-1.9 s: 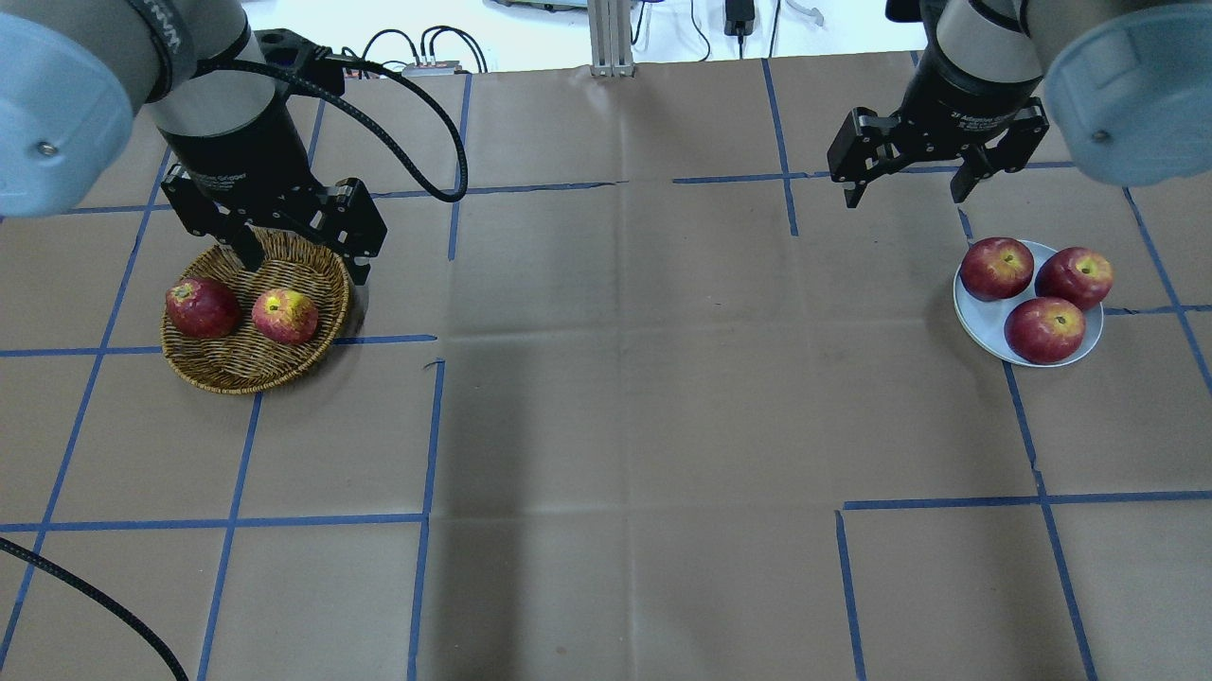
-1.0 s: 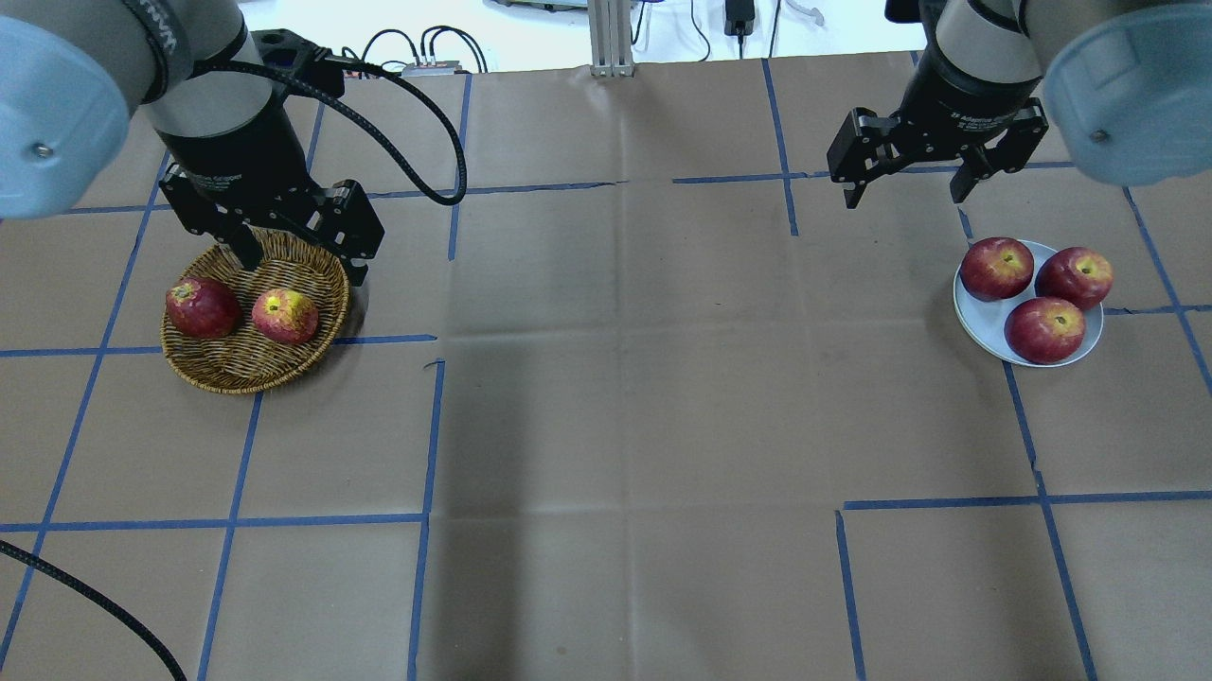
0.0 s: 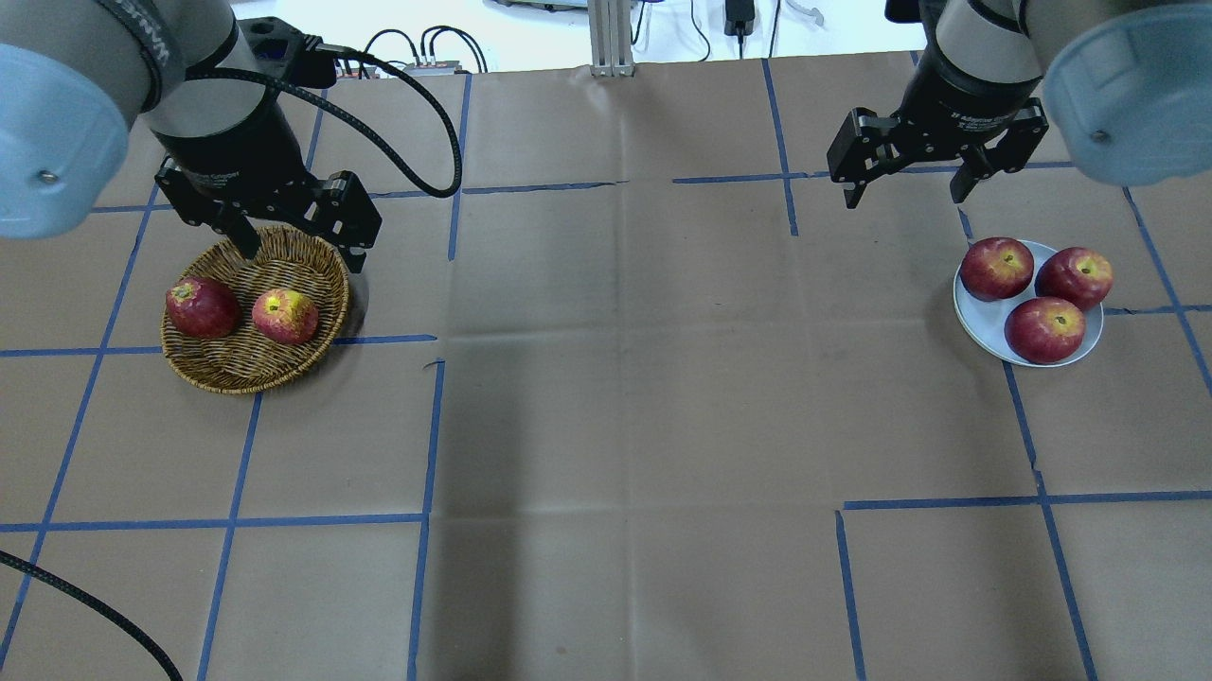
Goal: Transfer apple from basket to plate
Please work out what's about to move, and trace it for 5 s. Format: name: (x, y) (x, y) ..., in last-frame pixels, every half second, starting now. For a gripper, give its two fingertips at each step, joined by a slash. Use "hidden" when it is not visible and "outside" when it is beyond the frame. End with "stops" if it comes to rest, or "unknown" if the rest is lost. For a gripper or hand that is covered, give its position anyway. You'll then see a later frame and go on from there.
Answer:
red-yellow apple: (284, 316) (284, 316) (284, 316) (284, 316) (284, 316) (284, 316) (288, 306) (327, 265) (455, 270) (538, 295) (597, 313)
robot's left gripper: (260, 251)/(356, 264) (255, 250)/(346, 259) (246, 239)/(321, 255) (245, 258)/(307, 269) (261, 280)/(318, 287) (276, 304)/(326, 310) (277, 300)/(309, 304) (324, 256)/(356, 259) (474, 263)/(508, 266) (571, 295)/(603, 299) (592, 306)/(625, 311)

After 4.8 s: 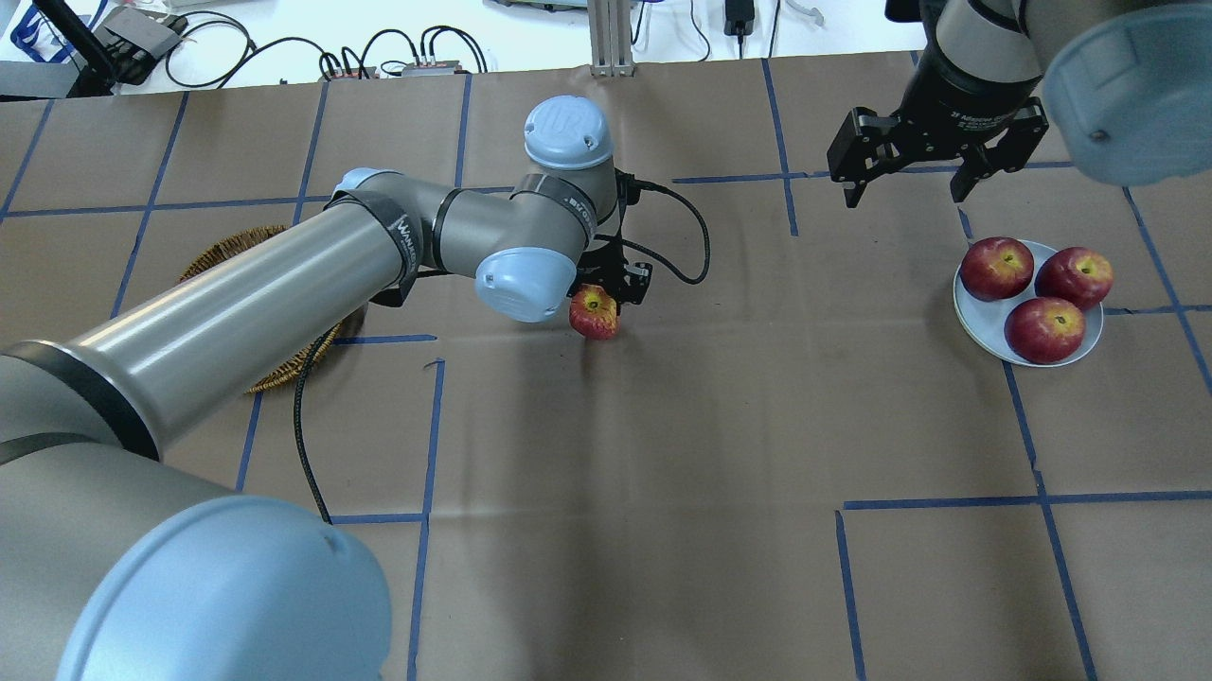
red-yellow apple: (593, 312) (605, 315) (617, 318) (623, 320) (623, 320) (623, 320) (623, 320) (623, 320) (623, 320) (624, 311) (661, 277)
robot's left gripper: (583, 302)/(616, 307) (604, 315)/(636, 320) (589, 299)/(653, 309) (488, 225)/(563, 231) (329, 193)/(414, 194) (280, 186)/(370, 186) (265, 185)/(355, 184) (268, 189)/(357, 188) (270, 187)/(359, 185) (271, 189)/(360, 187) (252, 189)/(343, 190)
robot's right gripper: (853, 198)/(951, 194) (854, 198)/(951, 194) (854, 198)/(951, 194) (853, 198)/(950, 193) (827, 188)/(923, 185) (710, 215)/(797, 217) (627, 251)/(703, 258) (596, 288)/(664, 296) (594, 314)/(659, 322) (602, 315)/(651, 321) (621, 273)/(662, 279)

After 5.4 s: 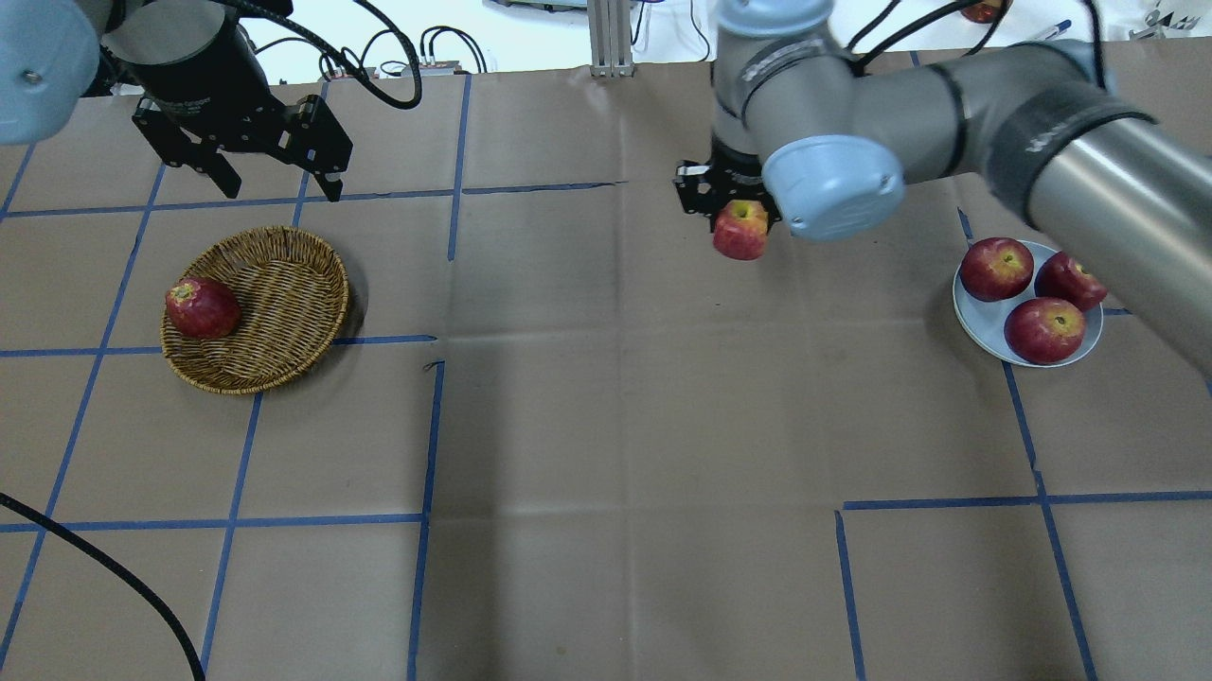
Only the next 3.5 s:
red-yellow apple: (740, 229) (927, 192) (1064, 200) (1066, 226) (1067, 251) (1065, 269) stops
robot's left gripper: (241, 190)/(334, 193) (243, 197)/(337, 201) (253, 248)/(349, 252) (251, 270)/(348, 274) stops
robot's right gripper: (718, 225)/(763, 229) (908, 188)/(959, 183) (1040, 206)/(1088, 195) (1043, 241)/(1086, 231) (1044, 264)/(1086, 255) (1045, 267)/(1092, 256) (1048, 229)/(1124, 210) (989, 173)/(1077, 160)

